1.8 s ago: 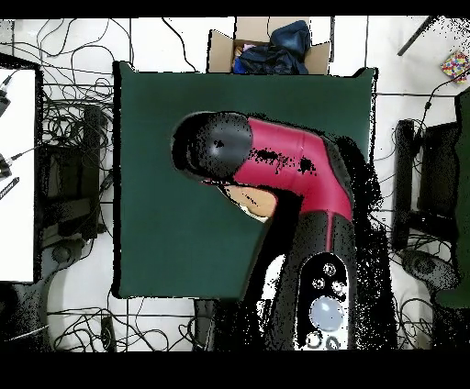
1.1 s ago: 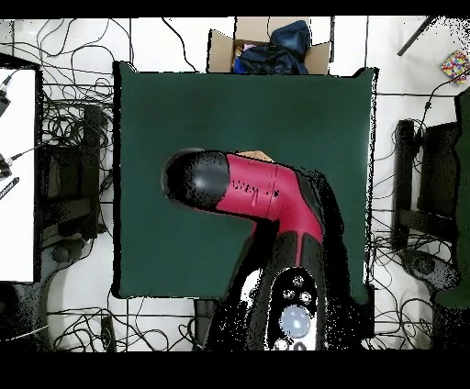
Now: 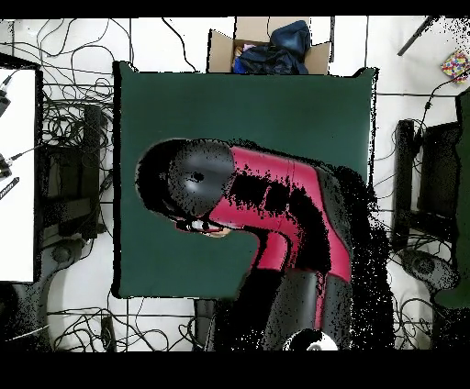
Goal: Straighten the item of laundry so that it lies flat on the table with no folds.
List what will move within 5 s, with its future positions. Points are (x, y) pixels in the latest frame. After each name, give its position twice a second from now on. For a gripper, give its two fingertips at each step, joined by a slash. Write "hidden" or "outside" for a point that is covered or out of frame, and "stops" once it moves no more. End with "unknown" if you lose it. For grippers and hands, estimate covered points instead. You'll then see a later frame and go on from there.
tan towel: (239, 200) hidden (220, 150) (206, 145) (210, 152) (230, 164) (230, 180) (246, 216) (268, 246) (271, 251) (278, 254)
gripper: (213, 209)/(213, 209) (209, 174)/(209, 174) (205, 131)/(205, 131) (196, 128)/(196, 128) (204, 133)/(204, 133) (221, 167)/(221, 167) (248, 217)/(248, 217) (278, 264)/(278, 264) (303, 298)/(303, 298) (291, 297)/(291, 297) (283, 292)/(287, 306)

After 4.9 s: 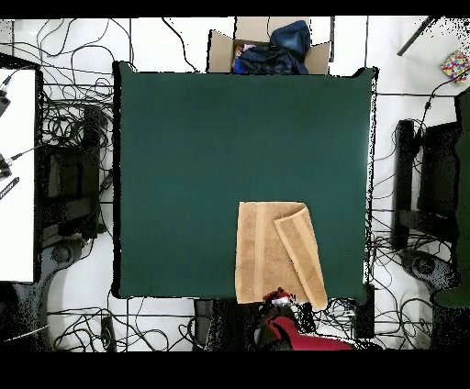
gripper: (283, 290)/(287, 303) (278, 298)/(281, 312) (275, 295)/(278, 309) (270, 289)/(273, 301) (278, 288)/(281, 300) (287, 290)/(290, 302) (289, 290)/(293, 302) (289, 290)/(293, 301) (289, 290)/(294, 301) (293, 292)/(297, 304) (304, 294)/(307, 306)

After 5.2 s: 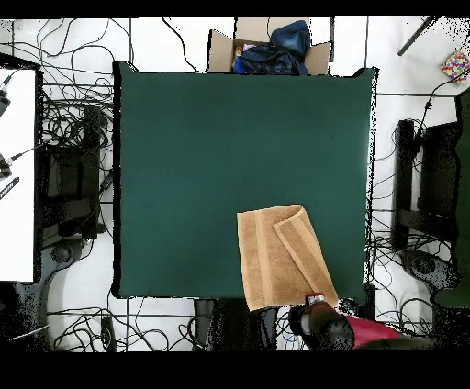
gripper: (308, 295)/(310, 307) (313, 289)/(315, 302) (306, 281)/(310, 293) (305, 269)/(309, 281) (306, 259)/(310, 271) (306, 259)/(310, 270) (306, 258)/(310, 270) (306, 257)/(310, 269) (310, 249)/(313, 261) (317, 232)/(319, 244) (315, 210)/(315, 223)

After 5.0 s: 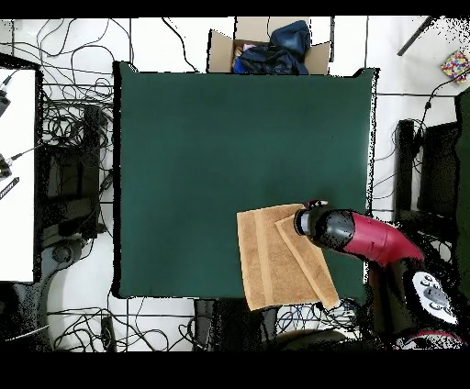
gripper: (314, 209)/(315, 222) (302, 195)/(303, 208) (289, 191)/(290, 204) (282, 191)/(283, 204) (281, 194)/(283, 207) (276, 202)/(278, 215) (268, 202)/(271, 215) (268, 203)/(270, 215) (267, 216)/(269, 228) (269, 230)/(271, 243) (284, 238)/(285, 251)

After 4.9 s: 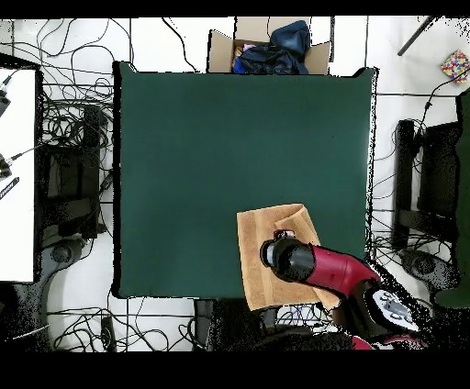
gripper: (282, 237)/(284, 250) (285, 240)/(286, 253) (278, 241)/(280, 253) (286, 239)/(288, 251) (295, 236)/(296, 248) (295, 235)/(296, 247) (292, 236)/(294, 248) (291, 237)/(293, 249) (292, 236)/(294, 248) (295, 239)/(295, 239) (295, 239)/(295, 239)

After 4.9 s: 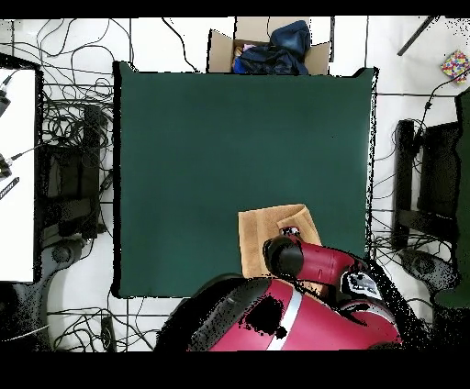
gripper: (295, 239)/(295, 239) (296, 239)/(296, 239) (325, 261)/(325, 261) (344, 294)/(344, 294) (328, 272)/(331, 284) (324, 264)/(327, 276) (316, 252)/(319, 264) (314, 241)/(316, 253) (313, 235)/(315, 247) (314, 229)/(315, 242) (317, 222)/(317, 234)

